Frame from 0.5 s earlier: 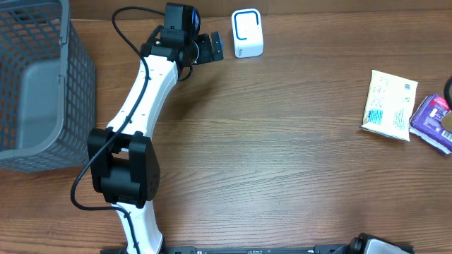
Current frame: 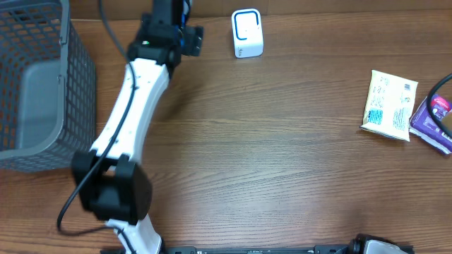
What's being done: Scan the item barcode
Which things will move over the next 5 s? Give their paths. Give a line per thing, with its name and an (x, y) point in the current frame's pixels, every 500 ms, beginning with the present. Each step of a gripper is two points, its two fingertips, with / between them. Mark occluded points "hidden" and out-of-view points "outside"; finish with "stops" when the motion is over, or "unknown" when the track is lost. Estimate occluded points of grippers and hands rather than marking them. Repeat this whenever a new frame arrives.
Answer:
robot's left gripper: (151, 22)/(188, 31) (79, 9)/(130, 14) (57, 50)/(116, 48) outside/(72, 106) outside/(57, 177) outside outside/(58, 253) outside outside outside/(61, 245) outside/(62, 242)
robot's right gripper: outside outside (451, 68)/outside (440, 89)/outside (440, 198)/outside outside outside (401, 212)/outside (362, 145)/(412, 135) (349, 136)/(389, 135) (347, 140)/(385, 143)

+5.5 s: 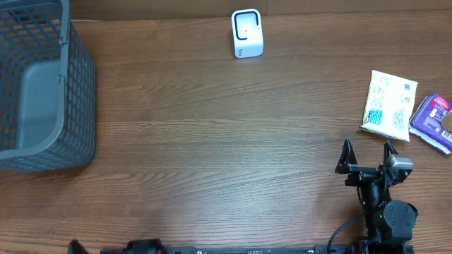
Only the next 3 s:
robot's left gripper: outside/(65, 235) (64, 197)/(118, 185) (103, 151)/(146, 144) (118, 150)/(155, 143) stops

